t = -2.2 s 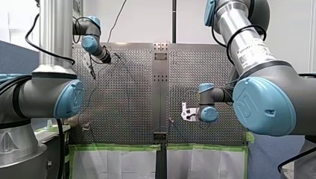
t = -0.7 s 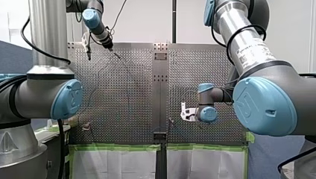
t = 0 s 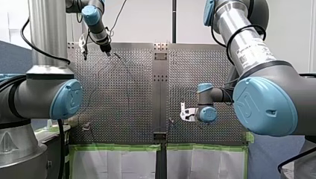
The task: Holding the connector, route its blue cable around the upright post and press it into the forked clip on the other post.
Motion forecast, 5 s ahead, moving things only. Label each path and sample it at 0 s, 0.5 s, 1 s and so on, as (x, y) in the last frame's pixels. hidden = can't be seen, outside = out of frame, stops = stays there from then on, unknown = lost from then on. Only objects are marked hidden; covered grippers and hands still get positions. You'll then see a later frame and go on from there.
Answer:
robot's left gripper: (107, 52) (108, 52) (114, 53) (122, 59) (124, 73) (130, 68) (128, 64) (126, 60) (129, 62) (126, 60) (125, 60)
robot's right gripper: (194, 114) (194, 114) (194, 114) (193, 113) (193, 113) (193, 115) (200, 122) (202, 123) (201, 123) (199, 123) (198, 123)

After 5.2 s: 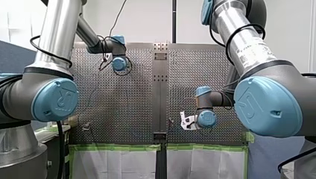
robot's left gripper: (125, 61) (123, 62) (125, 66) (124, 76) (125, 84) (124, 90) (125, 101) (125, 104) (127, 111) (127, 119) (128, 125)

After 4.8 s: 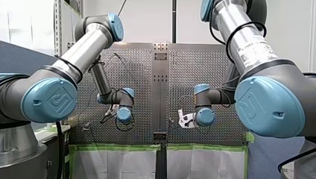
blue cable with connector: (130, 103) (130, 103) (131, 103) (132, 103) (133, 103) (134, 103) (136, 103) (138, 103) (140, 102) stops
robot's left gripper: (128, 121) (128, 131) (132, 133) (134, 137) (140, 140) (146, 138) (152, 135) (159, 134) (167, 129) (169, 126) (164, 126)

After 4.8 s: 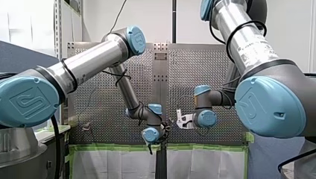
robot's right gripper: (192, 121) (190, 121) (190, 121) (194, 120) (197, 120) (198, 123) stops

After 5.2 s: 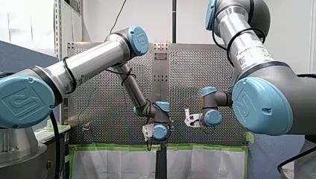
robot's right gripper: (199, 121) (199, 121) (199, 124) (199, 120) (201, 118) (200, 118) (201, 117) (201, 116) stops

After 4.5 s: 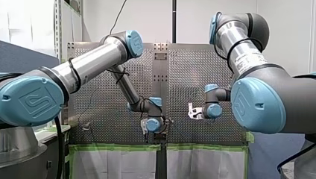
robot's left gripper: (163, 120) (162, 120) (163, 122) (162, 128) (162, 126) (166, 128) (168, 124) (168, 124) (168, 124) (166, 120) (160, 111)

